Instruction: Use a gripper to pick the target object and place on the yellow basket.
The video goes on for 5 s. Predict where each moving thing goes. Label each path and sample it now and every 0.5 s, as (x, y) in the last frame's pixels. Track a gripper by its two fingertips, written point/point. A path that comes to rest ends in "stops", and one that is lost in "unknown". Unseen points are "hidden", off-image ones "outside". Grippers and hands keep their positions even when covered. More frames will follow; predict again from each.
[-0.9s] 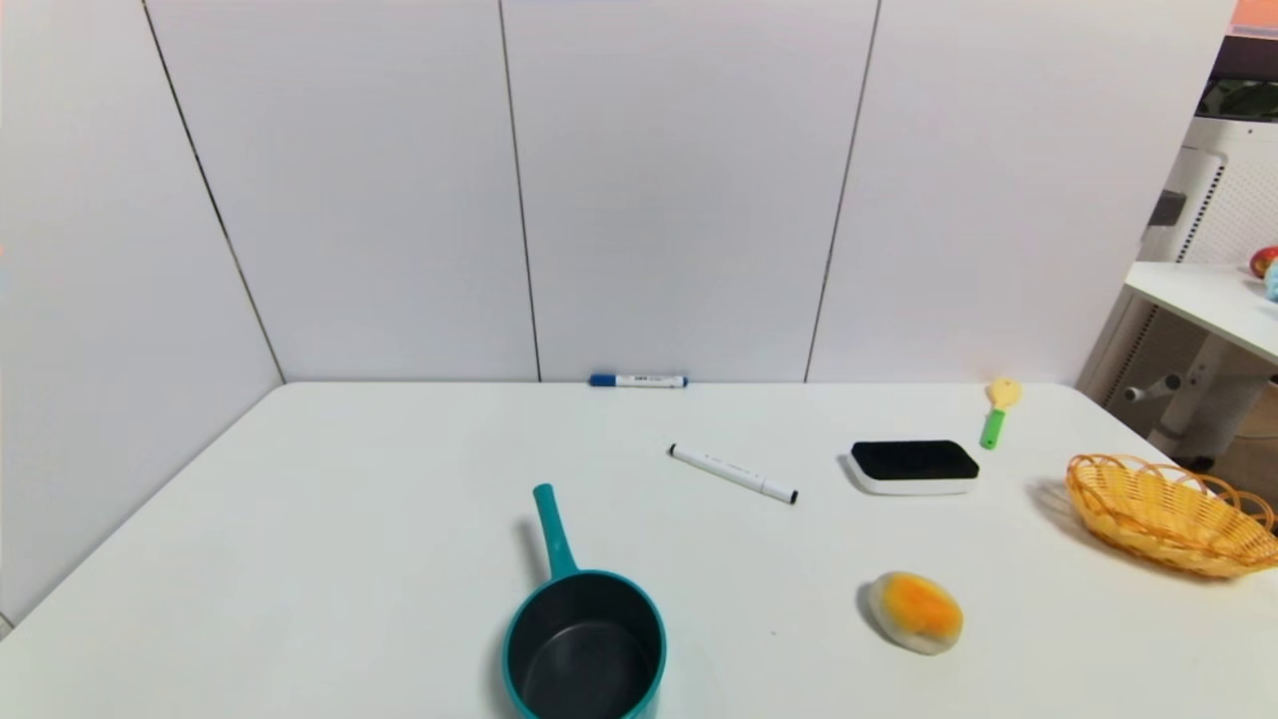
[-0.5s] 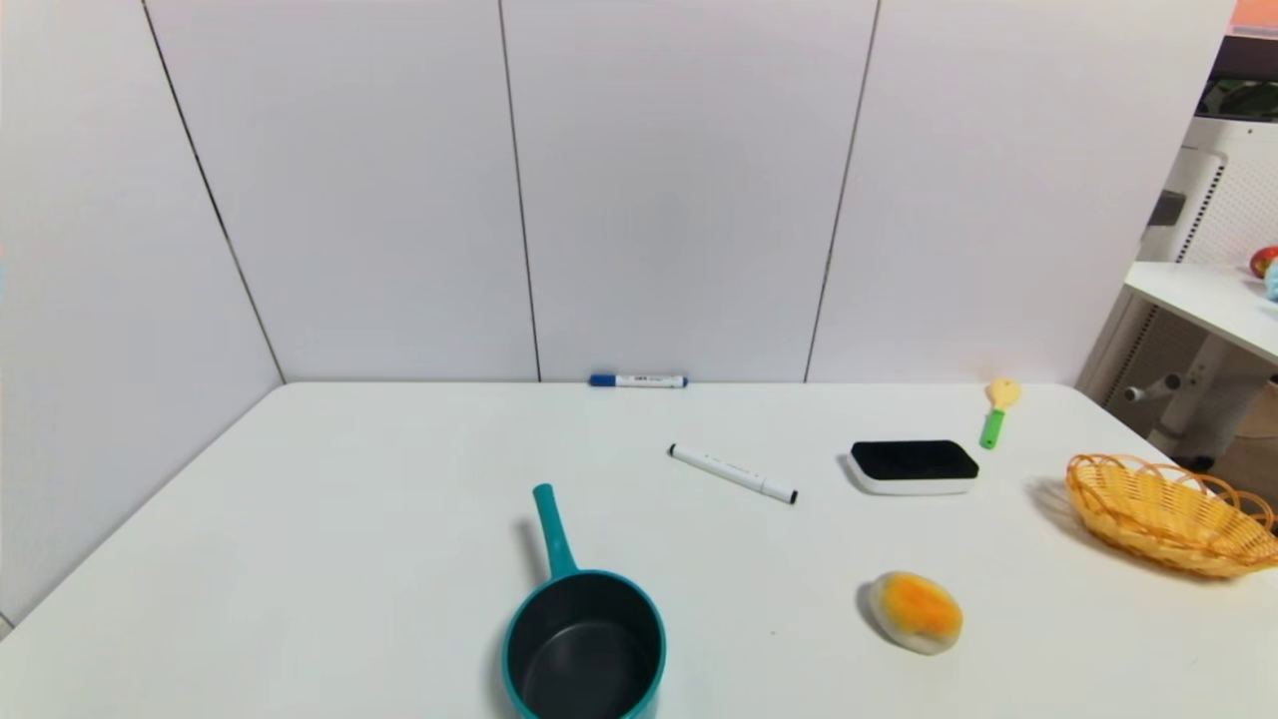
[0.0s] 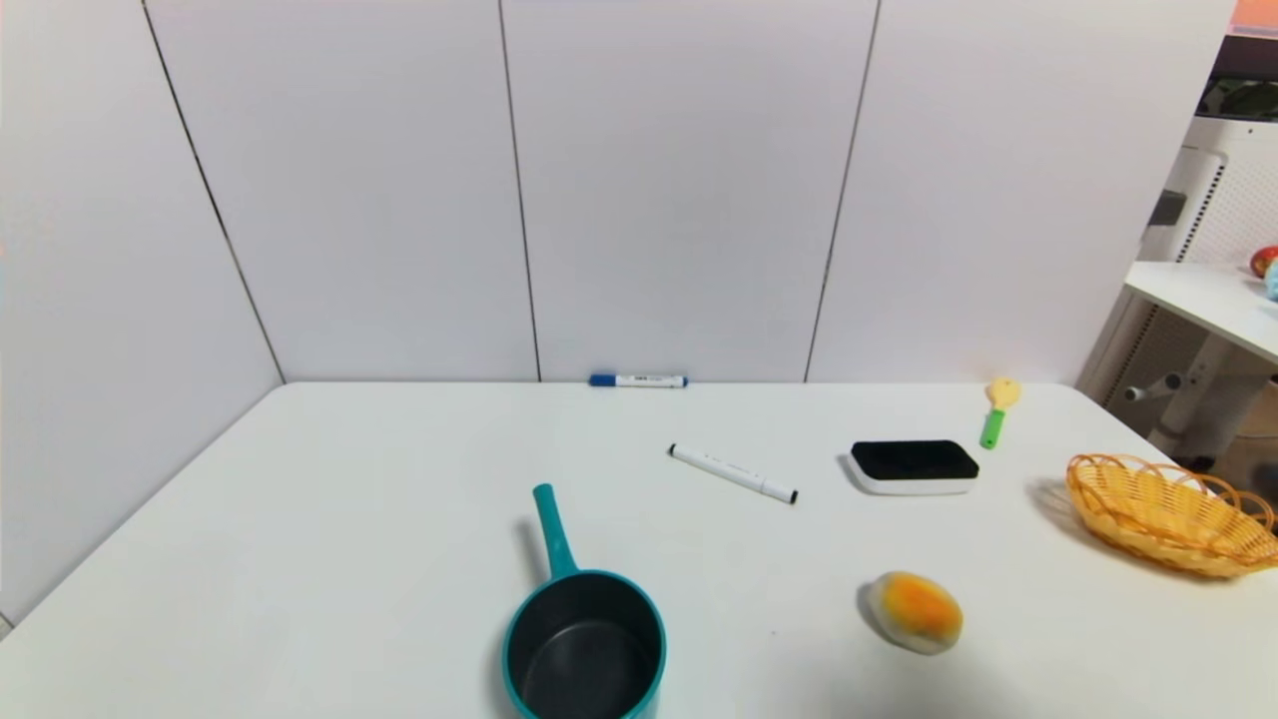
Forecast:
teal saucepan: (581, 631) (581, 631) (581, 631) (583, 633) (609, 646) (637, 571) (806, 417) (981, 340) (1133, 383) (1183, 437) (1189, 465)
black robot gripper: outside (807, 585)/(855, 455) (697, 622)/(755, 521) (590, 659)/(654, 591) (625, 650)/(643, 628) (652, 563)/(670, 543) (813, 407)/(828, 391) (991, 325)/(1004, 311) (1151, 367)/(1163, 352) (1197, 418)/(1209, 404) (1204, 445)/(1216, 431)

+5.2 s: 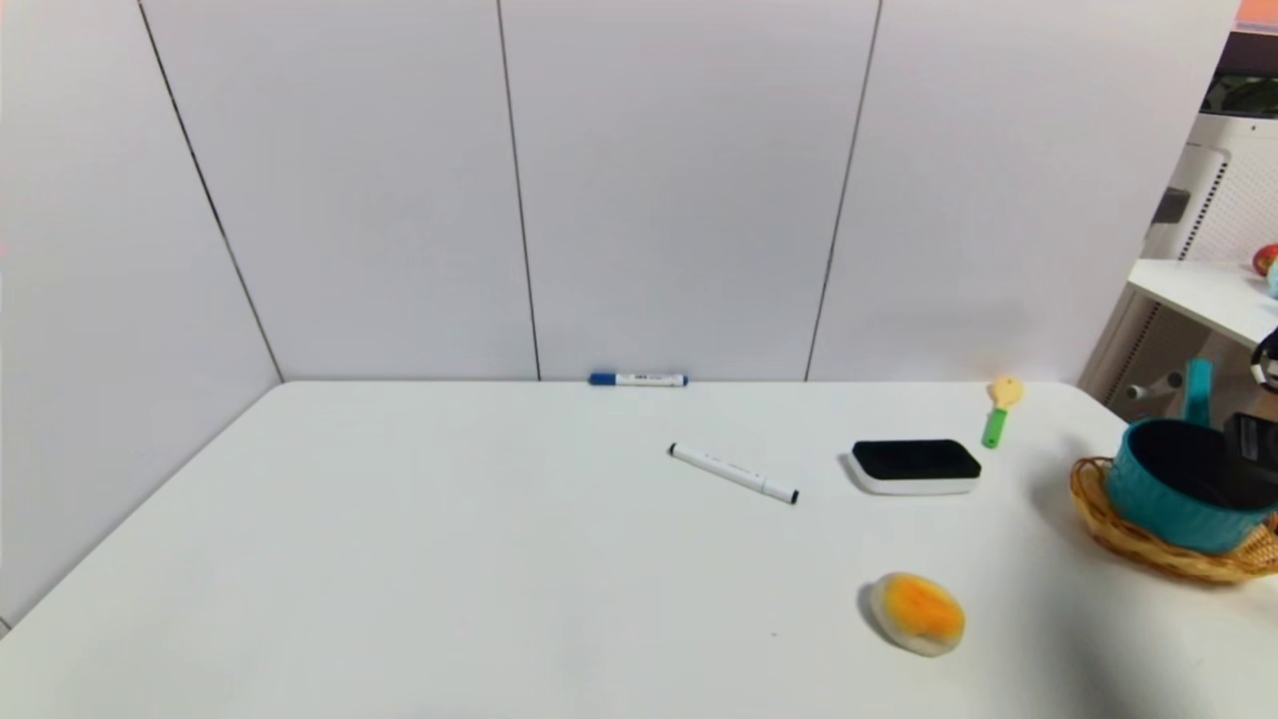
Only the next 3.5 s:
teal saucepan: (1190, 477) (1196, 490) (1200, 502) stops
black robot gripper: (1206, 457)/(1218, 443) (1207, 451)/(1250, 440) (1213, 436)/(1276, 428) (1242, 379)/(1276, 375) outside outside outside outside

